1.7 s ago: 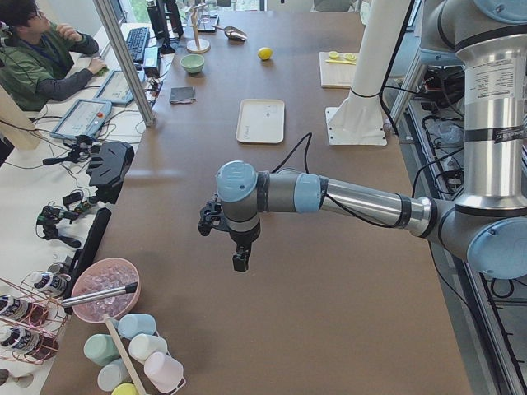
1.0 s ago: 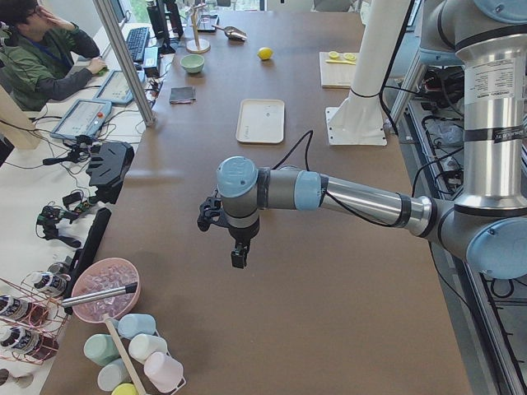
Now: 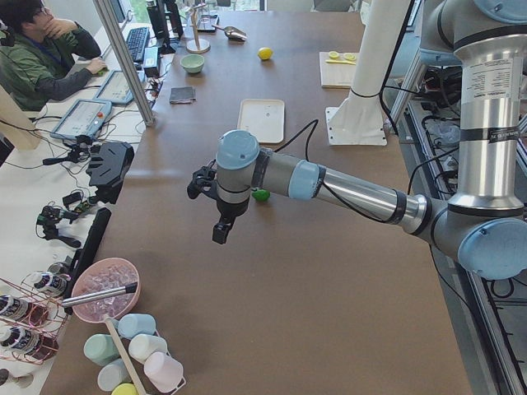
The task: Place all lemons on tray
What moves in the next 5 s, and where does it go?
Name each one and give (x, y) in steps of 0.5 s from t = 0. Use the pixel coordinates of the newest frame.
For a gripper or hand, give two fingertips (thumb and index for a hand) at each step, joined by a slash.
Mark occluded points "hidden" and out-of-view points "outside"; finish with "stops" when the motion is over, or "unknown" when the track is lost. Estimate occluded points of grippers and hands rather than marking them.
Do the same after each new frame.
green lemon: (261, 194) hidden hidden hidden hidden hidden (261, 194) (261, 194) (260, 191) (257, 169) (254, 150)
robot's left gripper: (222, 241)/(237, 216) (204, 237)/(223, 215) (199, 234)/(220, 213) (206, 232)/(223, 210) (222, 220)/(233, 198) (239, 210)/(249, 190) (249, 204)/(257, 186) (255, 203)/(263, 185) (257, 201)/(263, 188) (255, 185)/(260, 176) (254, 152)/(257, 143)
robot's right gripper: (273, 0)/outside outside outside (262, 7)/(259, 0) (261, 22)/(259, 15) (261, 26)/(259, 19) stops

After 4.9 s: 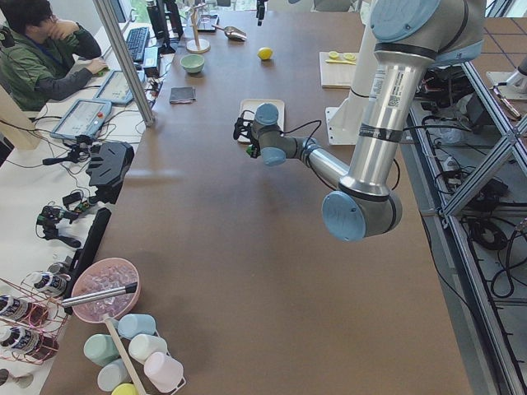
green lemon: (254, 151) (258, 140) (261, 131) hidden (261, 131) stops
yellow lemon: (265, 53) (265, 53) (265, 53) (265, 53) (265, 53) (265, 53) (265, 53) (264, 58) (259, 70) (255, 82) (254, 92)
robot's left gripper: (253, 156)/(256, 147) (259, 135)/(261, 126) (257, 138)/(261, 121) (235, 162)/(243, 145) (219, 188)/(232, 170) stops
robot's right gripper: (260, 27)/(259, 20) (260, 27)/(259, 20) (260, 27)/(258, 20) (258, 32)/(256, 25) (262, 43)/(258, 35) (266, 52)/(262, 43) (268, 56)/(264, 47) (268, 58)/(265, 51) (260, 62)/(258, 56) (255, 83)/(255, 78) (258, 101)/(259, 95)

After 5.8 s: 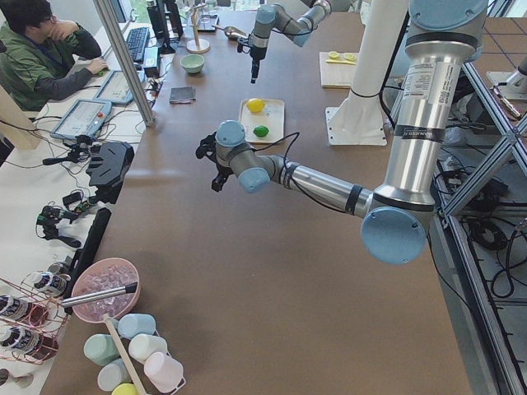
hand on the left: (53, 30)/(49, 24) (62, 35)/(63, 37) (68, 38)/(72, 44) (72, 40)/(76, 45) (75, 42)/(80, 46) (77, 46)/(82, 50) (77, 51)/(82, 54) (74, 53)/(79, 55) (67, 51)/(67, 51) (59, 48)/(56, 48) (54, 47)/(48, 46)
robot's left gripper: (219, 189)/(232, 172) (218, 196)/(232, 178) (202, 224)/(221, 205) (201, 269)/(222, 244) (226, 304)/(243, 275) (234, 315)/(243, 282) (238, 313)/(241, 279) (240, 302)/(244, 269) (240, 300)/(244, 267) (240, 302)/(245, 269) (244, 305)/(250, 272)
robot's right gripper: (253, 85)/(254, 75) (251, 44)/(247, 34) (260, 12)/(255, 3) (273, 3)/outside (277, 9)/(273, 3) stops

